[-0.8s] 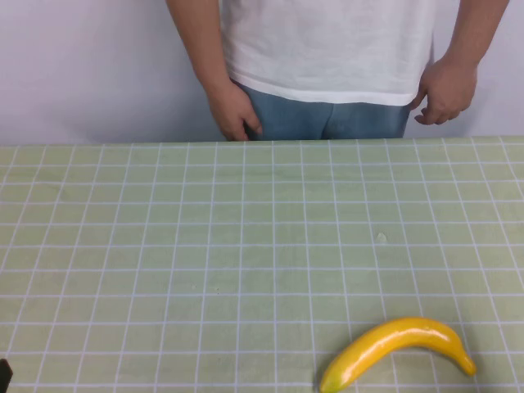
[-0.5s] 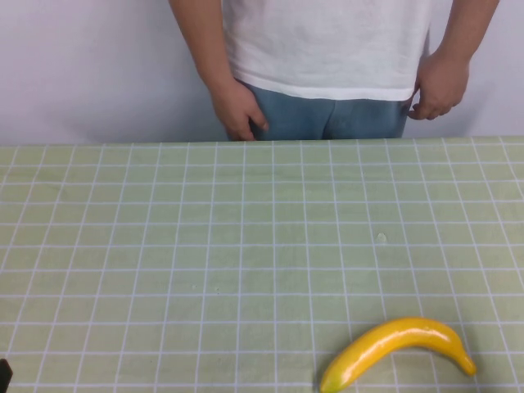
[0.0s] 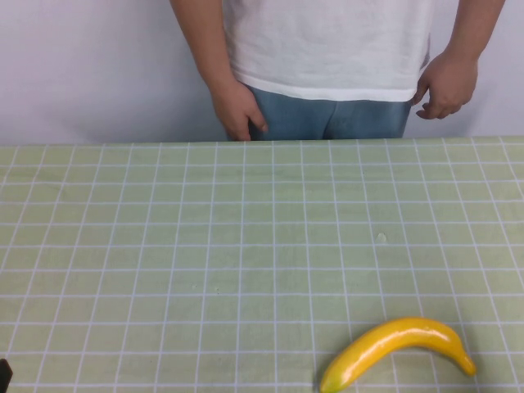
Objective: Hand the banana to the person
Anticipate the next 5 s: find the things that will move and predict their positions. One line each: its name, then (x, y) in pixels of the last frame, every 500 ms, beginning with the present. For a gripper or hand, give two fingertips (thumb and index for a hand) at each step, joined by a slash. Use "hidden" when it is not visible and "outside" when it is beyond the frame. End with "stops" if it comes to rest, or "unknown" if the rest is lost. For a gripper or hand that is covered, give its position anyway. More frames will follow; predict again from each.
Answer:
yellow banana: (395, 346) (395, 346) (395, 346) (395, 346) (395, 346) (395, 346) (395, 346) (392, 329) (381, 224) (332, 151) (304, 164)
right gripper: outside outside outside outside outside (440, 355)/(456, 333) (429, 360)/(445, 337) (433, 341)/(448, 319) (437, 240)/(455, 215) (387, 167)/(405, 142) (349, 180)/(364, 156)
hand on the left: (265, 129)/(249, 143) (265, 129)/(250, 143) (265, 129)/(251, 143) (265, 129)/(252, 142) (265, 130)/(252, 142) (264, 129)/(253, 142) (263, 124)/(257, 140) (231, 131)/(270, 177) (214, 149)/(281, 222) (210, 151)/(288, 234) (269, 151)/(287, 184)
hand on the right: (413, 103)/(418, 113) (412, 102)/(415, 112) (412, 100)/(413, 111) (412, 100)/(414, 111) (413, 101)/(415, 110) (413, 100)/(416, 110) (413, 100)/(414, 111) (414, 99)/(415, 109) (422, 95)/(425, 106) stops

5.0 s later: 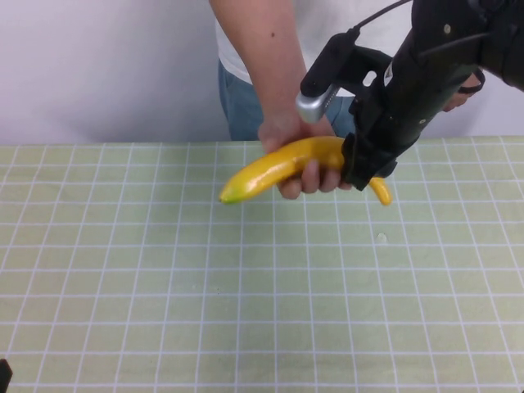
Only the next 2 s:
right gripper: (349, 180)/(364, 156) (374, 128)/(391, 105) outside outside outside
hand on the left: (269, 151)/(287, 184) (269, 156)/(281, 163) (269, 155)/(281, 161) stops

